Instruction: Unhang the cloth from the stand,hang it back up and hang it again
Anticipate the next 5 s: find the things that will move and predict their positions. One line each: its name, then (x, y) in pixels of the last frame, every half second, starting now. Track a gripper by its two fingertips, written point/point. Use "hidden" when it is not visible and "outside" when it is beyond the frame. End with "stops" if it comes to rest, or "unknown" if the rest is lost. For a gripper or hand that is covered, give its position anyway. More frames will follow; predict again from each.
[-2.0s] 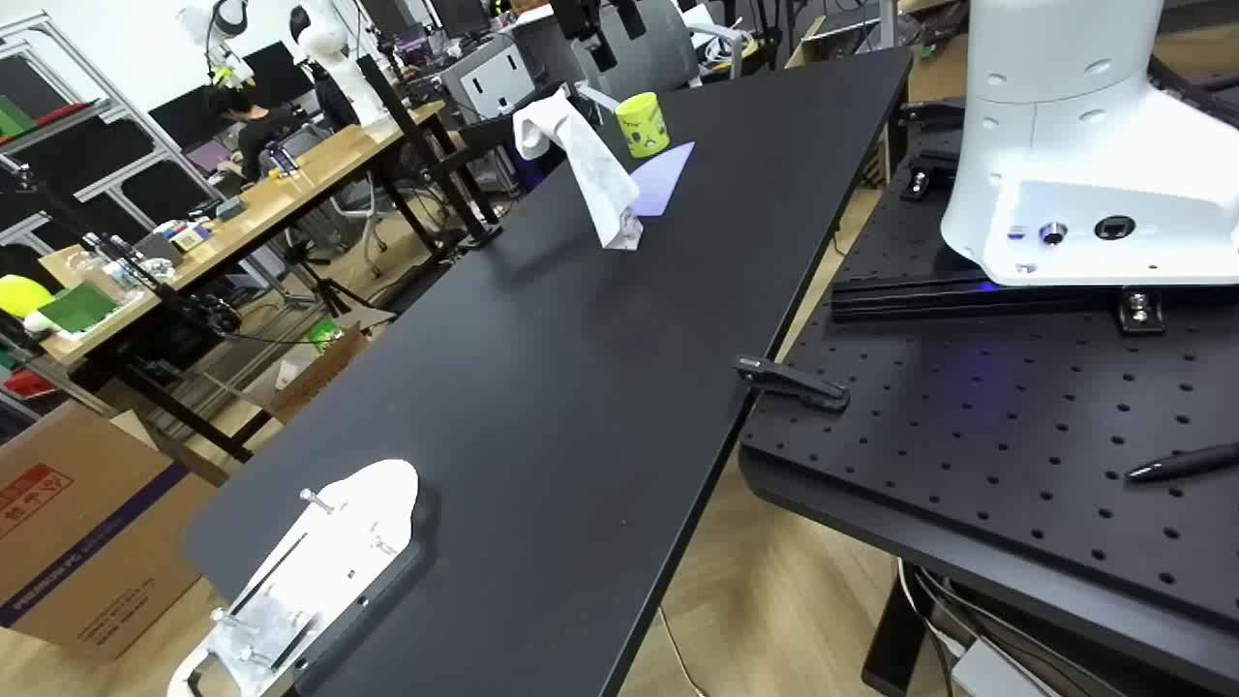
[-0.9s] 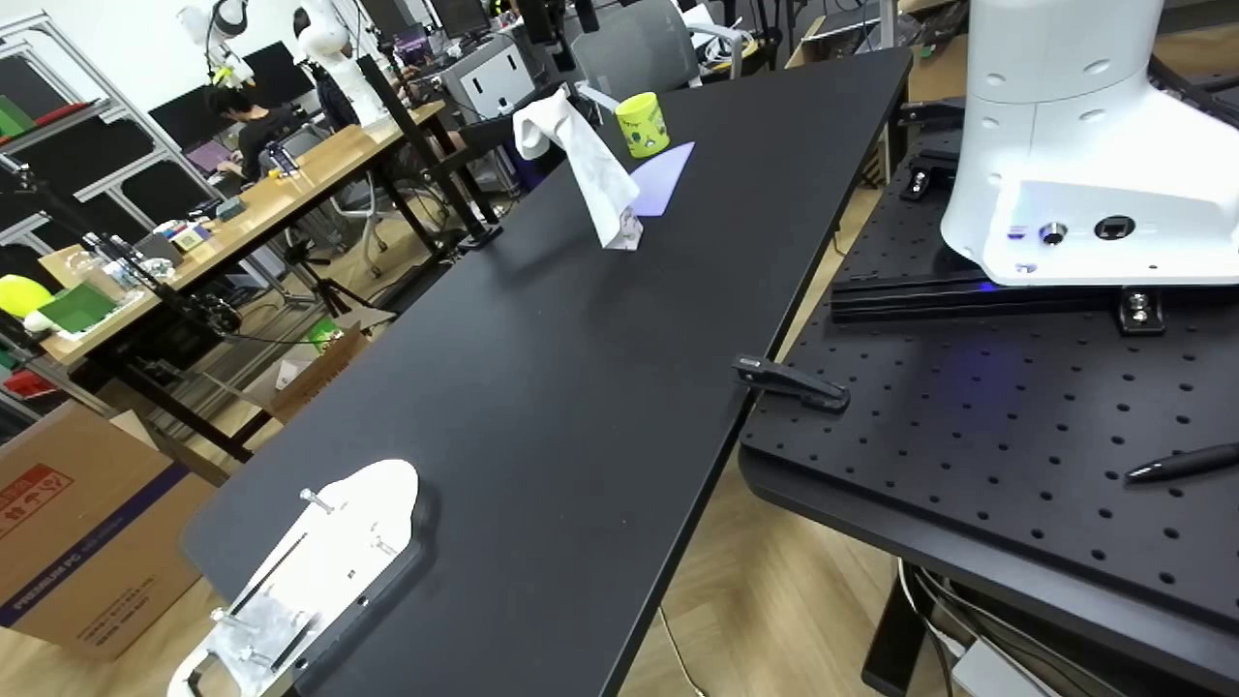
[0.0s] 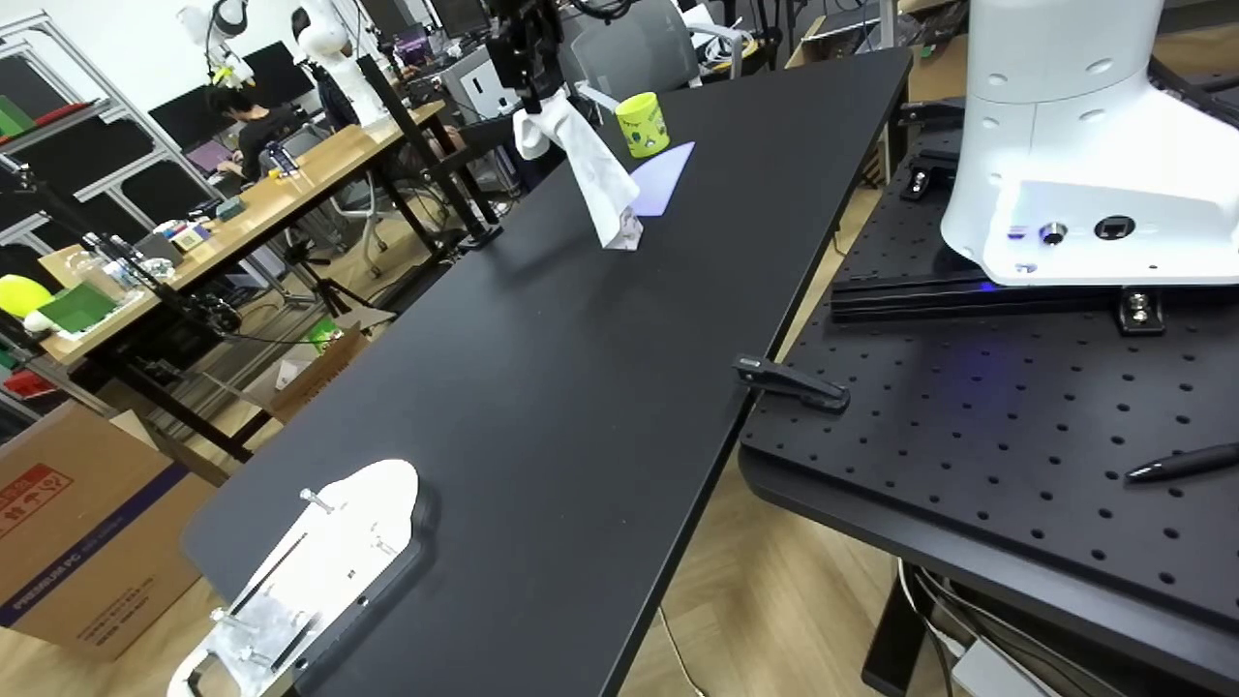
white cloth: (589, 168) (589, 168) (589, 165) (589, 164) (589, 163) (589, 163) (589, 163) (589, 163) (590, 163) (606, 136) (632, 93)
black robot gripper: (534, 112)/(552, 91) (542, 110)/(550, 103) (546, 107)/(552, 102) (545, 106)/(552, 99) (538, 100)/(559, 74) (540, 99)/(566, 68) (543, 98)/(565, 74) (545, 97)/(556, 87) (548, 94)/(556, 90) outside outside

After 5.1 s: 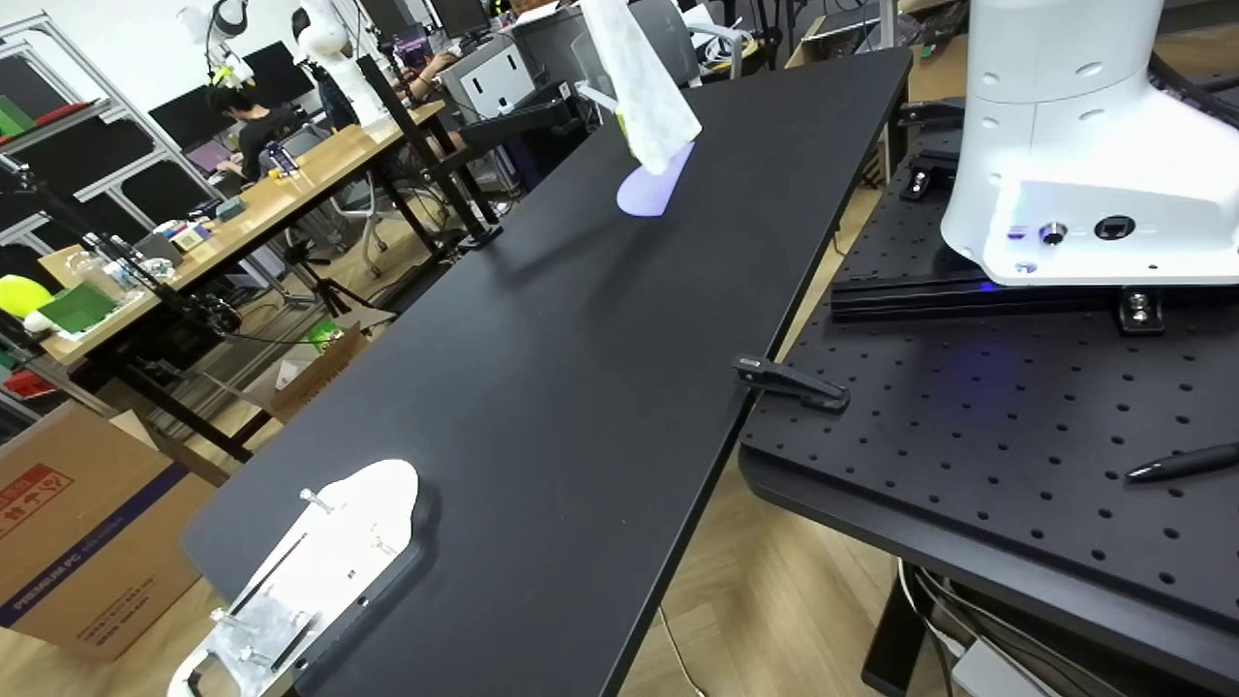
white cloth: (639, 81) (642, 119) (645, 157) (642, 178) stops
black robot gripper: outside outside outside outside outside outside (579, 28)/(620, 6) (569, 61)/(607, 33) (575, 79)/(612, 50) (585, 93)/(623, 65) (594, 107)/(633, 79)

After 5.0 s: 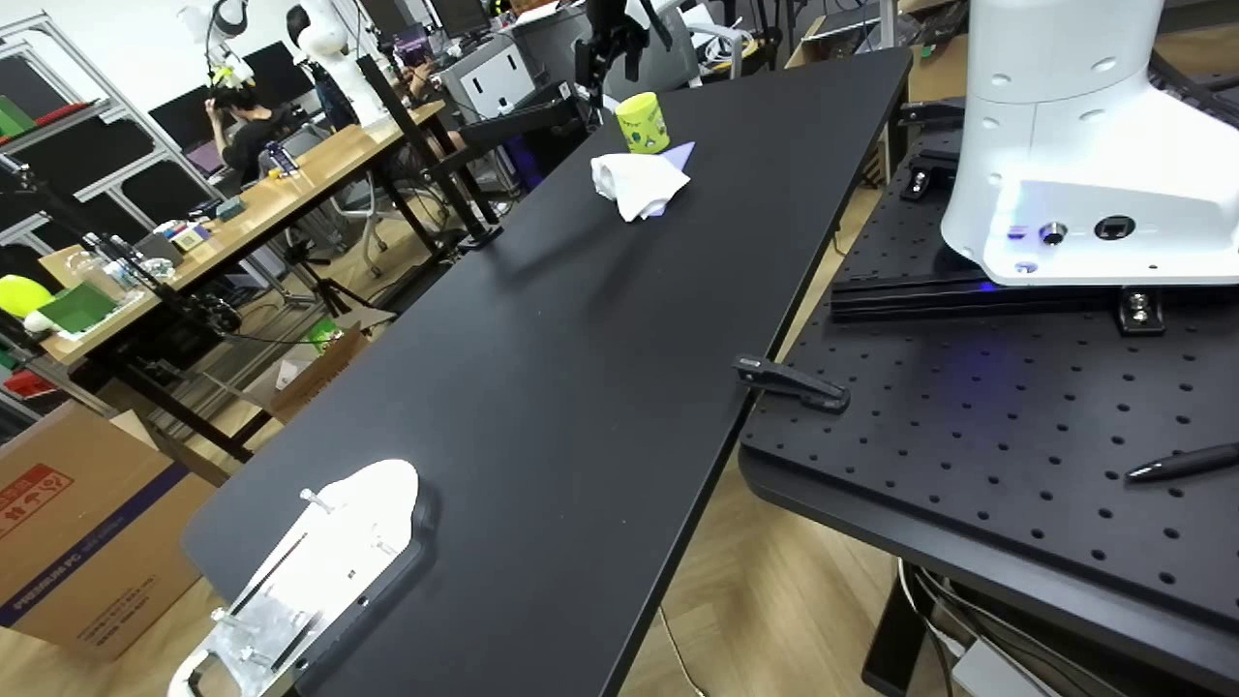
white cloth: (637, 184) (637, 184) (637, 184) (637, 184) (639, 184) (642, 184) (642, 182) (630, 167) (602, 129) (566, 76) (554, 60)
black robot gripper: (594, 107)/(633, 79) (599, 124)/(635, 96) (604, 141)/(637, 112) (608, 157)/(639, 129) (618, 164)/(640, 144) (627, 171)/(640, 159) (629, 167)/(638, 161) (620, 139)/(627, 133) (592, 89)/(599, 84) (550, 28)/(558, 24) (534, 8)/(543, 4)

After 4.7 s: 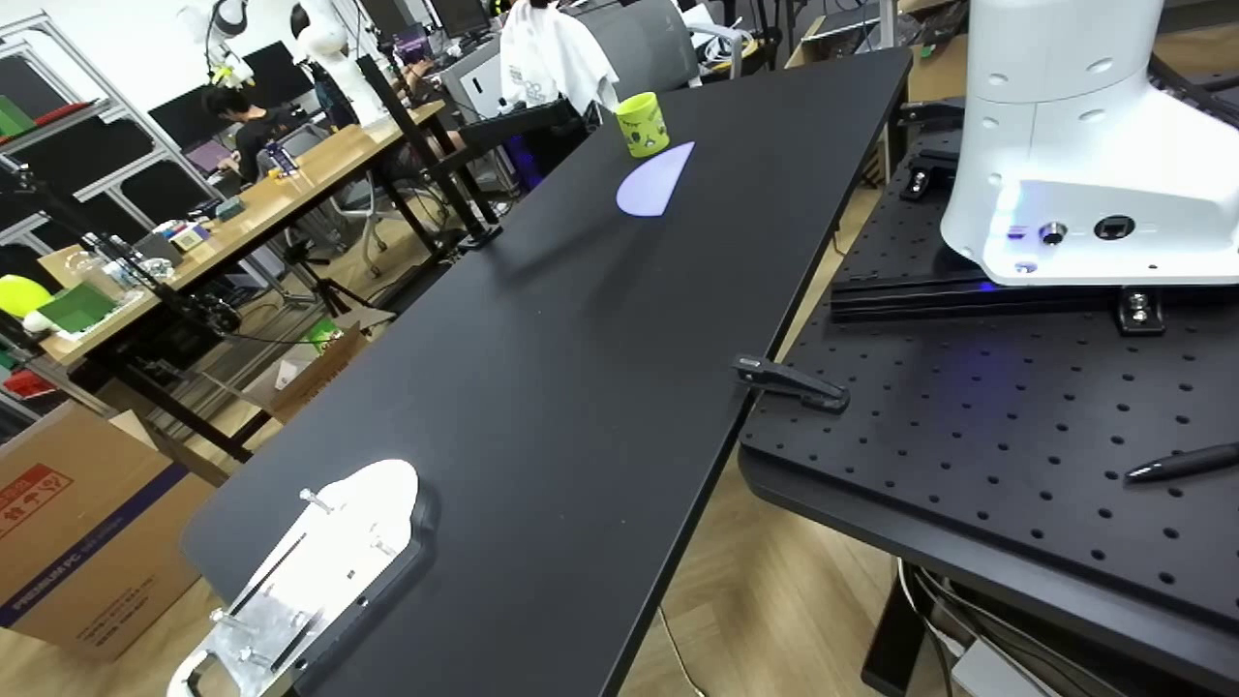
white cloth: (554, 58) (555, 61) (558, 74) (565, 104) (564, 109) (564, 115) (558, 116) (559, 122) stops
black robot gripper: (536, 8)/(544, 4) (533, 8)/(542, 4) (534, 18)/(543, 15) (542, 53)/(550, 49) (534, 66)/(543, 62) (526, 79)/(536, 75) (515, 81)/(524, 77) (499, 75)/(524, 59) outside outside outside

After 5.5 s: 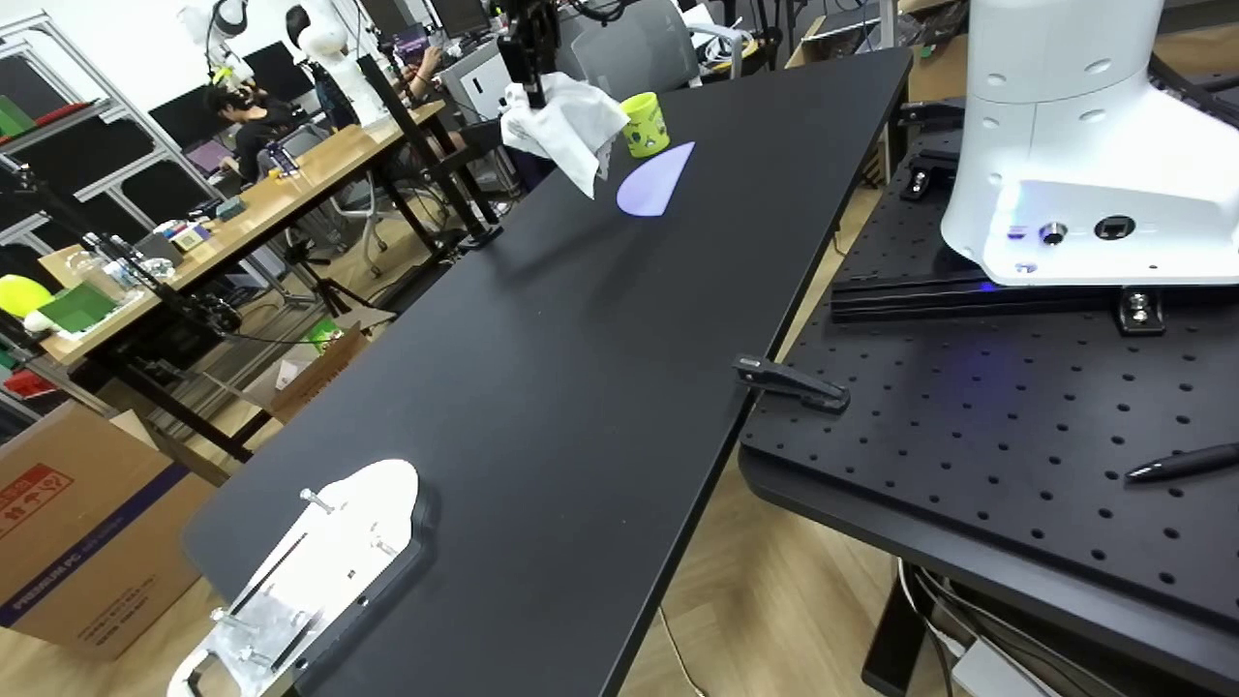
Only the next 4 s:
white cloth: (563, 128) (561, 126) (559, 119) (556, 86) (585, 103) (615, 119) (643, 136) (655, 153) (668, 170)
black robot gripper: (536, 108)/(550, 81) (532, 103)/(543, 85) (528, 92)/(536, 83) (527, 50)/(535, 42) (558, 67)/(566, 60) (590, 85)/(598, 77) (619, 103)/(628, 95) (631, 124)/(647, 111) (643, 145)/(666, 128)

